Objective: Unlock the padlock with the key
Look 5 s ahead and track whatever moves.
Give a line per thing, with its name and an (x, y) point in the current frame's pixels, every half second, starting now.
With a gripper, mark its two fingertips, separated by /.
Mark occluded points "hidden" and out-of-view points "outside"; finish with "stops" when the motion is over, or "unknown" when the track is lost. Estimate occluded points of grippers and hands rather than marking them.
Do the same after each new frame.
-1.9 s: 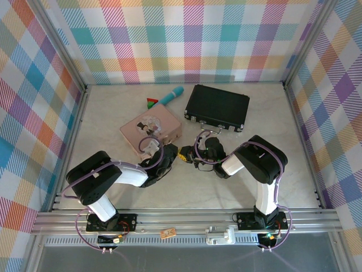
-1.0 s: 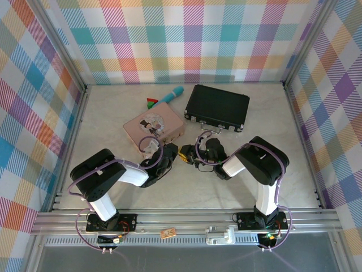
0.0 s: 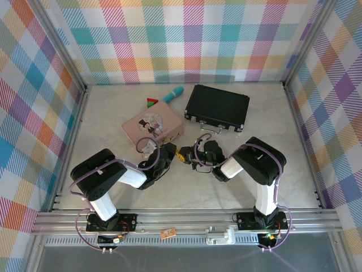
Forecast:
pink cartoon tin box: (153, 127) (154, 125) (154, 125) (156, 129) (158, 132) (162, 132) (163, 131) (163, 131) (163, 131) (163, 131) (161, 133)
small brass padlock: hidden (166, 136) (165, 137) hidden hidden hidden (174, 158) hidden hidden hidden hidden
robot's left gripper: (173, 146)/(174, 145) (174, 139)/(174, 138) (169, 137)/(169, 136) (174, 147)/(174, 146) (172, 153)/(173, 152) (172, 156)/(174, 155) (163, 157)/(175, 152) (142, 151)/(153, 143) (159, 158)/(170, 154) (169, 156)/(178, 154) (172, 155)/(175, 154)
robot's right gripper: (176, 151)/(176, 152) (176, 145)/(176, 145) (172, 142)/(172, 143) (181, 145)/(181, 149) (191, 144)/(197, 147) (197, 152)/(204, 153) (194, 157)/(201, 155) (174, 159)/(183, 154) (185, 159)/(197, 155) (199, 155)/(212, 154) (200, 156)/(212, 156)

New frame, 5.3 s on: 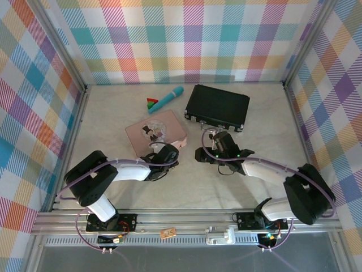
pink cartoon tin box: (156, 135) (150, 137) (144, 140) (143, 140) (143, 139) (142, 139) (141, 138) (141, 132) (142, 130) (143, 130) (150, 134)
robot's left gripper: (170, 157)/(172, 156) (169, 156)/(171, 155) (166, 153)/(167, 152) (164, 149)/(165, 147) (166, 149)/(167, 147) (165, 149)/(166, 147) (165, 147)/(166, 146) (168, 140)/(168, 139) (168, 139)/(168, 138) (166, 143)/(167, 142) (169, 155)/(171, 154)
robot's right gripper: (197, 154)/(209, 155) (182, 145)/(191, 147) (175, 138)/(182, 140) (177, 154)/(183, 156) (173, 155)/(176, 157) (170, 156)/(171, 157) (171, 155)/(171, 155) (172, 149)/(172, 149) (172, 147)/(172, 148) (170, 149)/(171, 151) (179, 150)/(183, 153)

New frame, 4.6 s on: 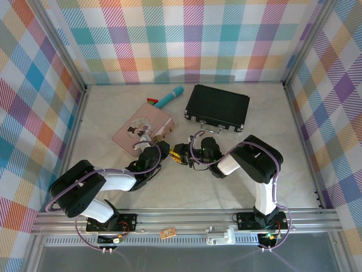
pink cartoon tin box: (144, 130) (151, 135) (164, 133) (164, 133) (164, 133) (164, 133) (162, 134) (161, 135) (160, 134) (159, 132) (157, 131)
small silver key: hidden (173, 165) (176, 168) (175, 168) hidden hidden hidden (181, 166) hidden hidden hidden
robot's left gripper: (166, 144)/(167, 143) (170, 155)/(172, 154) (174, 158)/(178, 156) (156, 154)/(169, 148) (161, 160)/(173, 157) (169, 160)/(177, 157) (176, 157)/(178, 157) (177, 157)/(179, 156) (178, 155)/(180, 154) (178, 152)/(179, 151) (176, 152)/(177, 150)
robot's right gripper: (171, 150)/(172, 153) (182, 150)/(186, 152) (196, 156)/(203, 156) (193, 160)/(201, 158) (188, 159)/(196, 157) (194, 159)/(202, 157) (194, 160)/(202, 158) (189, 165)/(195, 165) (182, 161)/(185, 161) (180, 160)/(182, 161) (179, 158)/(181, 160)

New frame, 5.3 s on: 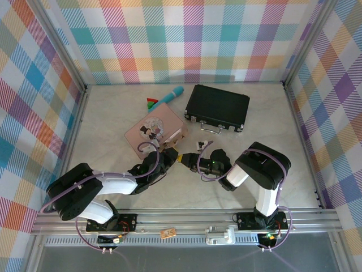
pink cartoon tin box: (156, 131) (155, 130) (154, 129) (152, 126) (152, 126) (154, 130) (156, 133) (159, 136) stops
small brass padlock: hidden hidden hidden (163, 138) hidden hidden hidden hidden hidden (165, 162) hidden
robot's left gripper: (175, 150)/(176, 149) (173, 149)/(174, 148) (173, 148)/(174, 147) (171, 143)/(172, 142) (163, 131)/(164, 130) (166, 131)/(167, 130) (170, 147)/(171, 147) (167, 160)/(168, 159) (153, 159)/(165, 152) (123, 157)/(134, 147) (128, 164)/(139, 154)
robot's right gripper: (178, 158)/(180, 160) (177, 157)/(178, 158) (176, 157)/(176, 158) (174, 151)/(174, 152) (168, 138)/(168, 139) (173, 138)/(173, 138) (185, 140)/(185, 146) (189, 147)/(196, 148) (180, 165)/(189, 161) (161, 170)/(170, 162) (161, 173)/(169, 167)

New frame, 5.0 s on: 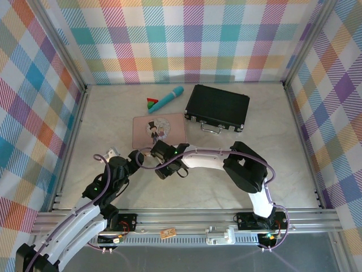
pink cartoon tin box: (159, 135) (159, 135) (159, 135) (159, 135) (157, 133) (155, 131) (153, 130) (152, 128) (155, 125) stops
robot's left gripper: (127, 164)/(139, 154) (142, 161)/(153, 156) (160, 162)/(170, 160) (164, 161)/(166, 160) (173, 158)/(175, 157) (174, 153)/(175, 152) (173, 150)/(174, 148) (170, 149)/(171, 147) (175, 139)/(175, 138) stops
robot's right gripper: (161, 173)/(169, 167) (172, 155)/(183, 152) (182, 157)/(193, 155) (187, 157)/(198, 156) (187, 164)/(196, 164) (178, 156)/(182, 158) (174, 156)/(176, 157) (173, 155)/(173, 156) (177, 148)/(177, 149) (174, 147)/(176, 151) (173, 151)/(173, 152)

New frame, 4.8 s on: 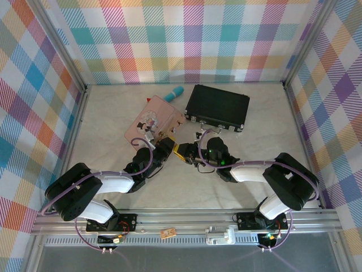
pink cartoon tin box: (155, 124) (153, 125) (151, 126) (151, 126) (149, 127) (143, 126) (137, 124) (139, 128) (141, 134) (144, 137) (150, 135)
small brass padlock: (168, 140) (168, 141) (167, 142) (167, 142) (166, 142) (161, 135) (156, 130) hidden hidden hidden hidden
small silver key: hidden hidden (174, 148) hidden hidden hidden hidden hidden hidden (170, 161) (175, 159)
robot's left gripper: (173, 140)/(174, 139) (172, 141)/(173, 139) (172, 142)/(172, 141) (171, 142)/(172, 141) (170, 141)/(170, 140) (166, 137)/(167, 136) (160, 129)/(161, 128) (162, 134)/(163, 133) (166, 150)/(167, 149) (164, 152)/(166, 151) (174, 150)/(175, 149)
robot's right gripper: (174, 150)/(175, 151) (173, 149)/(176, 153) (175, 150)/(177, 152) (173, 149)/(174, 151) (173, 149)/(173, 150) (170, 143)/(170, 143) (166, 132)/(166, 132) (169, 139)/(169, 139) (180, 139)/(179, 145) (180, 148)/(184, 150) (180, 171)/(185, 166)

